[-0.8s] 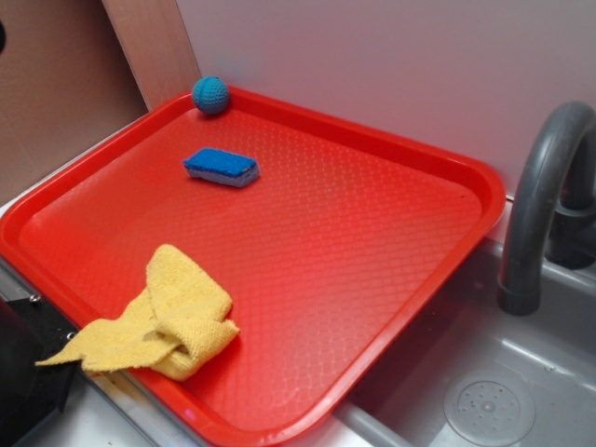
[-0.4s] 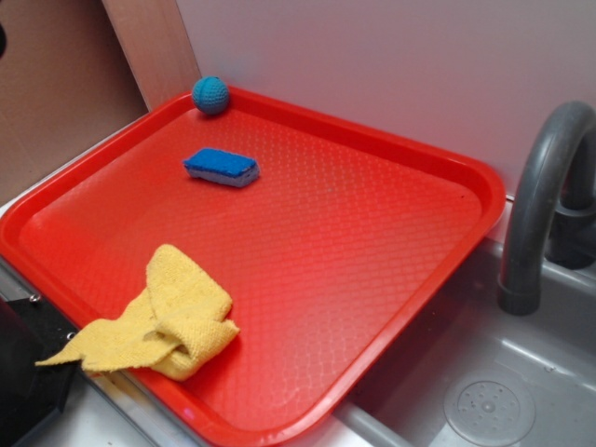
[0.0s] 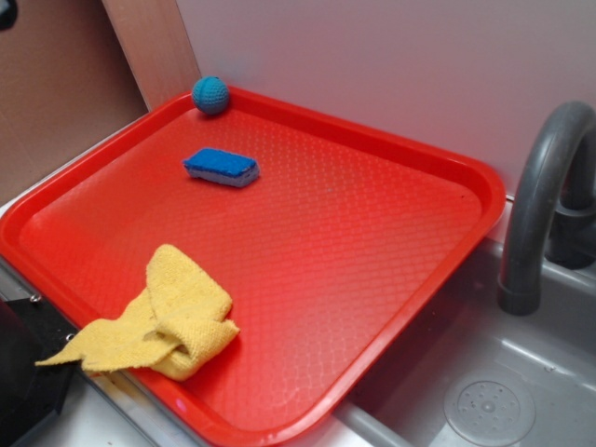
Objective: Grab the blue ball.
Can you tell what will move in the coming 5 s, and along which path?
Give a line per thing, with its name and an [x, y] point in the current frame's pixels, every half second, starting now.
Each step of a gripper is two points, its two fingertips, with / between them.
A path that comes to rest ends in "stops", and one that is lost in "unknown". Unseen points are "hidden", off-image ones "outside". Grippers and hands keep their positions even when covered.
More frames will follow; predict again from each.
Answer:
blue crocheted ball: [210, 96] [210, 96] [210, 96] [210, 96] [210, 96] [210, 96] [211, 97] [211, 99] [210, 99] [212, 93] [182, 27]
robot's right gripper: outside outside [54, 2]/outside [123, 31]/[184, 27] [135, 44]/[191, 42] [145, 38]/[199, 33] [169, 63]/[219, 59] [198, 77]/[244, 72] [213, 75]/[250, 70] [237, 75]/[265, 64] outside

